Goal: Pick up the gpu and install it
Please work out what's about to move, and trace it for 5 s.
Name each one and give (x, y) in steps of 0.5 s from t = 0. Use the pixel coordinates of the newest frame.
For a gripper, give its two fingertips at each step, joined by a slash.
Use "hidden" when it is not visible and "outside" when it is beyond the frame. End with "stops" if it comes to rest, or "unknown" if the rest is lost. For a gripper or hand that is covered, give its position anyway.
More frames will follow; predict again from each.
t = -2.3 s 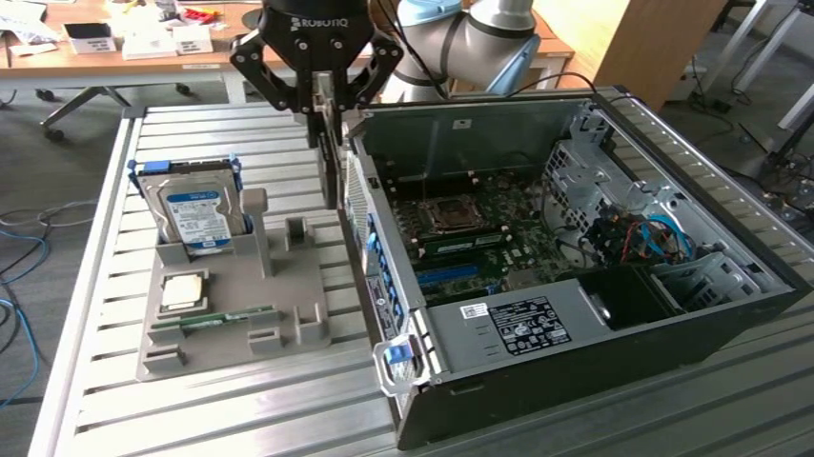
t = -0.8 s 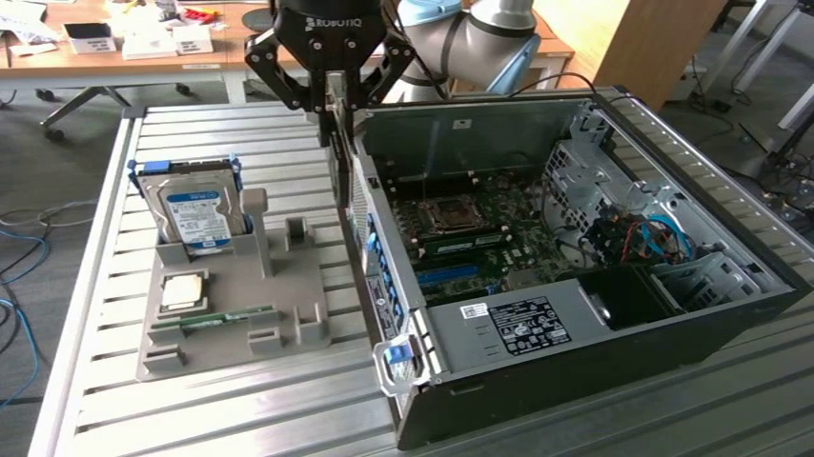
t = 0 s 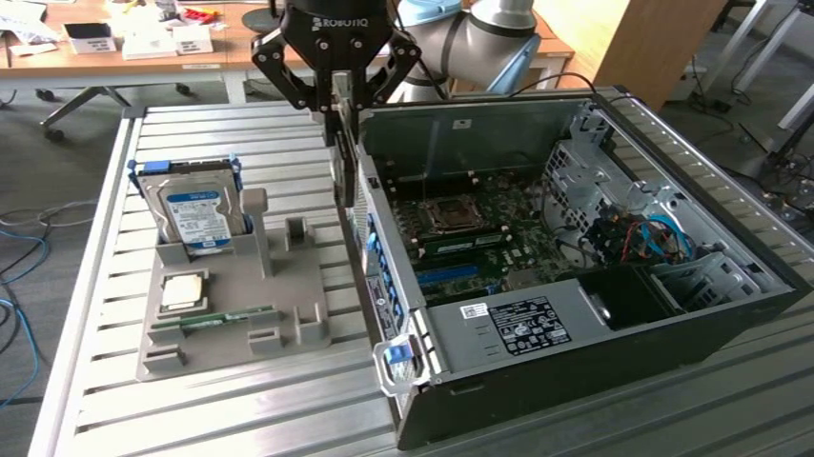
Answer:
graphics card: (346, 149) (349, 148) (352, 147) (354, 147) (355, 147) (359, 147) (362, 147) (367, 147) (371, 147) (376, 146) (381, 146)
gripper: (349, 139)/(330, 141) (351, 139)/(333, 141) (353, 139)/(336, 140) (356, 139)/(338, 140) (357, 138)/(340, 140) (360, 138)/(342, 139) (363, 138)/(345, 139) (367, 137)/(350, 139) (371, 137)/(354, 138) (376, 136)/(359, 137) (381, 136)/(364, 137)

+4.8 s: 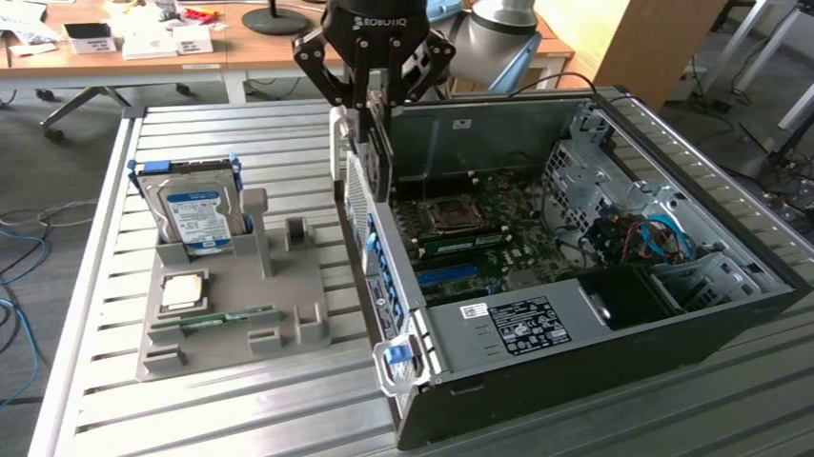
graphics card: (379, 146) (385, 145) (390, 145) (396, 144) (402, 144) (408, 144) (415, 142) (424, 142) (432, 141) (443, 139) (453, 138)
gripper: (379, 136)/(362, 137) (385, 135)/(367, 136) (390, 134)/(373, 136) (396, 134)/(379, 135) (402, 133)/(386, 134) (409, 132)/(392, 133) (415, 131)/(399, 133) (424, 130)/(407, 132) (433, 130)/(417, 131) (443, 129)/(427, 130) (453, 128)/(438, 129)

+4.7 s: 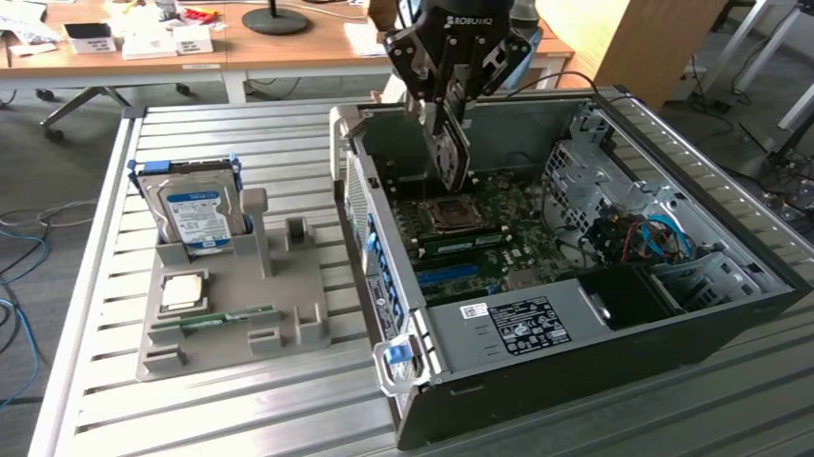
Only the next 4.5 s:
graphics card: (448, 138) (457, 138) (466, 137) (475, 136) (484, 135) (493, 134) (500, 133) (502, 133) (507, 133) (515, 133)
gripper: (447, 128)/(431, 129) (457, 127)/(442, 128) (468, 126)/(453, 127) (479, 125)/(464, 126) (489, 124)/(475, 125) (499, 124)/(484, 125) (502, 123)/(488, 124) (502, 123)/(488, 124) (508, 123)/(494, 124) (517, 122)/(503, 124)

